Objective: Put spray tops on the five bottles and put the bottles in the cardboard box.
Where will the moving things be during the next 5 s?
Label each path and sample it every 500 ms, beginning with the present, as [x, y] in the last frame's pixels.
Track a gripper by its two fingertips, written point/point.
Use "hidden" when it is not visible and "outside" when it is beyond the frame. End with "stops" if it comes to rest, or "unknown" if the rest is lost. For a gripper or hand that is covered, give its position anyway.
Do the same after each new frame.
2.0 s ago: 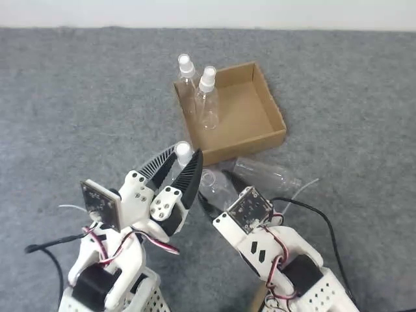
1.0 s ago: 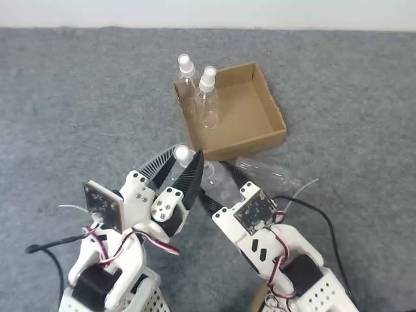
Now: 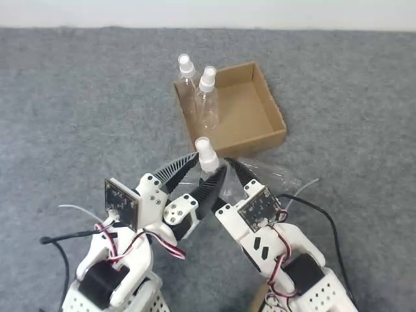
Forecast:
white spray top: [207, 157] [207, 157] [207, 157] [204, 159] [201, 161] [204, 168] [218, 177] [221, 182] [228, 181] [242, 171] [247, 166]
clear plastic bottle: [222, 181] [222, 181] [222, 181] [219, 184] [216, 187] [214, 189] [217, 190] [217, 189] [221, 182] [229, 169] [231, 161]
left gripper: [198, 153]/[226, 165] [180, 144]/[215, 156] [133, 131]/[170, 133] [135, 134]/[170, 135] [141, 138]/[175, 139] [162, 143]/[194, 149] [176, 147]/[208, 158] [179, 150]/[210, 162] [166, 148]/[193, 157] [133, 140]/[153, 140] [131, 139]/[150, 138]
right gripper: [200, 179]/[224, 157] [200, 179]/[225, 157] [200, 178]/[225, 157] [196, 181]/[222, 161] [193, 185]/[218, 164] [191, 188]/[217, 166] [192, 189]/[219, 165] [192, 192]/[216, 166] [198, 186]/[221, 162] [211, 169]/[237, 152] [213, 161]/[241, 143]

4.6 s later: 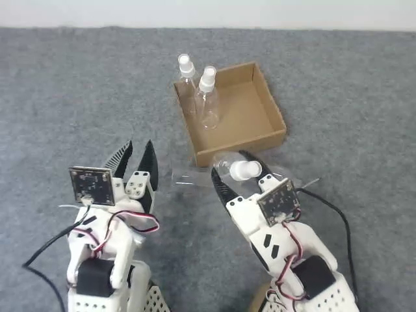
white spray top: [244, 170] [247, 165] [243, 152] [228, 129] [210, 115] [204, 112] [204, 111] [204, 112] [206, 113] [208, 111] [210, 110]
clear plastic bottle: [230, 166] [231, 159] [228, 149] [219, 135] [207, 128] [203, 125] [204, 125] [205, 128] [206, 131] [209, 131] [210, 131]
left gripper: [131, 140]/[150, 139] [131, 139]/[151, 138] [132, 138]/[151, 137] [132, 138]/[151, 137] [128, 137]/[147, 136] [112, 135]/[131, 132] [108, 135]/[126, 131] stops
right gripper: [213, 166]/[239, 150] [213, 159]/[241, 141] [209, 150]/[239, 130] [200, 136]/[230, 116] [190, 128]/[219, 111] [184, 125]/[214, 109] [185, 125]/[215, 110] [186, 131]/[216, 113] [188, 132]/[218, 115] [191, 129]/[223, 114] [193, 132]/[230, 113]

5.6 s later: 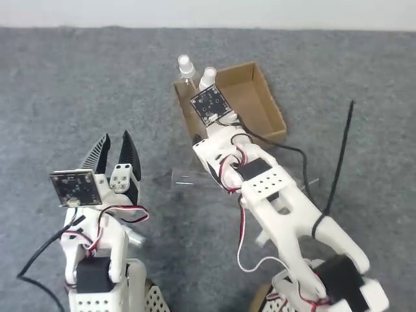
clear plastic bottle: [266, 174] hidden hidden hidden [266, 174] [266, 174] [266, 175] [264, 177] [261, 183] [261, 184] [261, 192]
clear plastic bottle: [205, 179] [205, 179] [205, 179] [205, 179] [205, 179] [205, 179] [205, 179] [205, 181] [203, 190] [206, 180] [205, 181]
right gripper: [196, 134]/[237, 114] [209, 137]/[247, 117] [221, 146]/[257, 125] [233, 159]/[266, 136] [246, 177]/[266, 148] [254, 188]/[264, 156] [257, 192]/[263, 160] [257, 196]/[263, 164] [257, 202]/[263, 170] [255, 198]/[266, 172] [255, 204]/[270, 181]

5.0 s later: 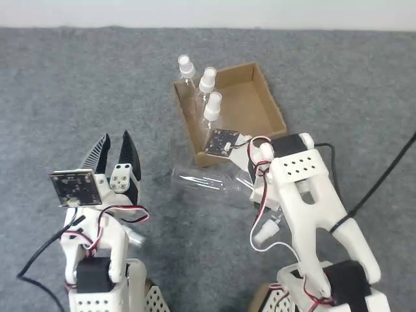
clear plastic bottle: [261, 192] [268, 196] [279, 199] [286, 200] [283, 191] [279, 187] [276, 183] [272, 179] [271, 173] [278, 177] [281, 178]
right gripper: [255, 204]/[270, 181] [252, 202]/[278, 185] [259, 201]/[290, 187] [266, 198]/[297, 187] [265, 184]/[298, 183] [265, 174]/[296, 185] [266, 168]/[294, 184] [266, 165]/[291, 184] [268, 159]/[286, 183] [268, 159]/[287, 188] [271, 161]/[292, 189]

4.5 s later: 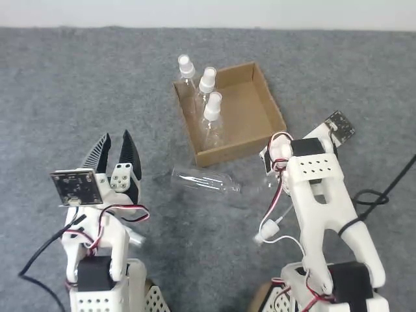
right gripper: [268, 159]/[287, 188] [271, 161]/[292, 189] [272, 165]/[298, 188] [275, 171]/[306, 187] [281, 178]/[314, 187] [283, 182]/[317, 185] [283, 188]/[313, 177] [281, 193]/[306, 173] [276, 197]/[297, 172] [273, 199]/[289, 171] [272, 200]/[282, 169]

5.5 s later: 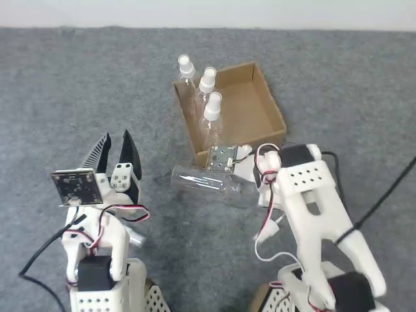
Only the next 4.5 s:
right gripper: [270, 201]/[274, 168] [270, 201]/[272, 169] [270, 200]/[272, 170] [267, 197]/[278, 171] [263, 194]/[283, 172] [263, 193]/[284, 172] [268, 193]/[281, 167] [275, 196]/[279, 167] [280, 199]/[281, 170] [281, 203]/[283, 174]

